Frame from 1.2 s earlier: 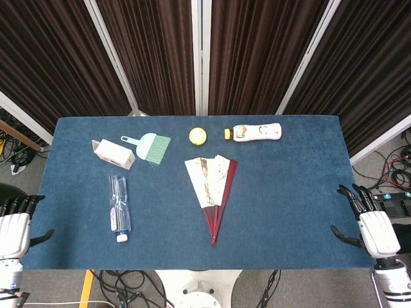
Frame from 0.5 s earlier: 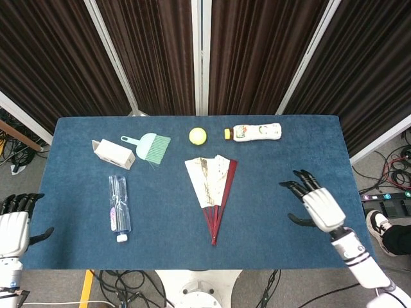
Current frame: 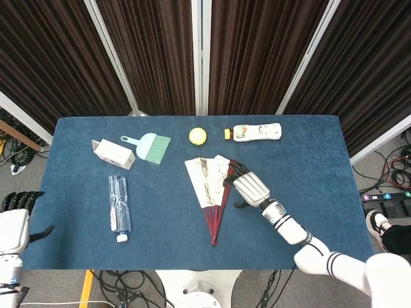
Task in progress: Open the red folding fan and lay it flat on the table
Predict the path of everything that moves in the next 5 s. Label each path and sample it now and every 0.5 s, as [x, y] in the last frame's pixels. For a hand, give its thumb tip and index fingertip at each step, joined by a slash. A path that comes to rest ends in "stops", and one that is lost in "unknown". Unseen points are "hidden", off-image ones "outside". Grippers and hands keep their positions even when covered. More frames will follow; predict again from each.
red folding fan: [211, 187] [209, 186] [207, 183] [205, 183] [194, 173] [178, 162] [167, 156] [177, 158] [193, 165] [202, 169] [216, 176]
left robot hand: [53, 227]/[44, 193] [53, 225]/[44, 192] [62, 218]/[55, 184] [96, 199]/[91, 167] [151, 186]/[150, 156] [174, 185]/[169, 157] [180, 177]/[172, 156] [162, 172]/[157, 159] [133, 176]/[133, 164] [130, 179]/[135, 164] [148, 185]/[153, 169]
right robot hand: [234, 205]/[224, 182] [223, 200]/[211, 182] [215, 194]/[205, 181] [212, 185]/[203, 174] [201, 167]/[194, 160] [185, 154]/[179, 146] [175, 148]/[169, 139] [188, 152]/[181, 144] [223, 170]/[216, 161] [248, 184]/[241, 175] [260, 192]/[252, 183]

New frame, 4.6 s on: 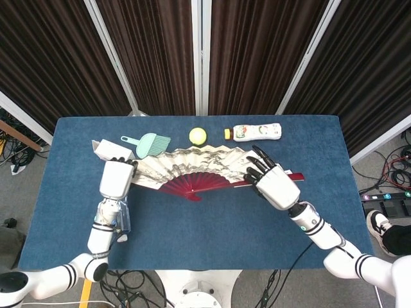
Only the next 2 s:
red folding fan: [204, 169] [218, 177] [220, 184] stops
left robot hand: [131, 180]/[137, 164] [153, 186]/[157, 171] [161, 196]/[175, 169] [124, 196]/[127, 161] [94, 196]/[88, 155]
right robot hand: [252, 185]/[245, 177] [262, 193]/[254, 185] [275, 209]/[257, 178] [303, 208]/[298, 172] [325, 207]/[330, 168]

